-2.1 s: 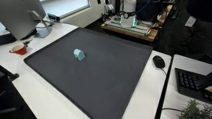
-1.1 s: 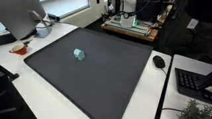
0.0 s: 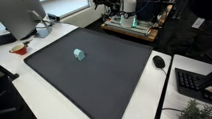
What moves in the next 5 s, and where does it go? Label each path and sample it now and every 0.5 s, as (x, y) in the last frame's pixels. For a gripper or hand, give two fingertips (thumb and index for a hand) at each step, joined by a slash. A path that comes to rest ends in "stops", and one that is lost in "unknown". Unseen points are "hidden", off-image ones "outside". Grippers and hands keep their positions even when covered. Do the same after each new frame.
human hand: outside outside (196, 8)/(194, 12) outside (188, 0)/(187, 3) (189, 0)/(188, 3) (191, 0)/(190, 2) (192, 0)/(191, 3) (191, 1)/(189, 5) stops
gripper: (95, 8)/(107, 15) (96, 9)/(108, 16) (100, 22)/(112, 24) (93, 36)/(104, 34) (91, 38)/(102, 37) (85, 47)/(95, 43) (82, 52)/(92, 47) (78, 54)/(88, 49) (78, 58)/(87, 52) (76, 58)/(84, 52) (75, 58)/(83, 51)

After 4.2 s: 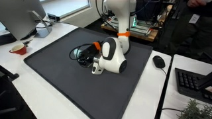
light blue house-shaped toy: (79, 55) (79, 55) (79, 55) (79, 55) (79, 54) (79, 50) (79, 49) (79, 48) (79, 48) (79, 48) (80, 50)
gripper: (78, 58)/(86, 52) (75, 58)/(84, 51) (75, 58)/(82, 52) (75, 57)/(80, 52) (76, 56)/(82, 52) (76, 52)/(82, 49) (76, 50)/(82, 47) (77, 50)/(82, 47) (77, 50)/(82, 47) (77, 50)/(82, 47) (77, 52)/(83, 48)

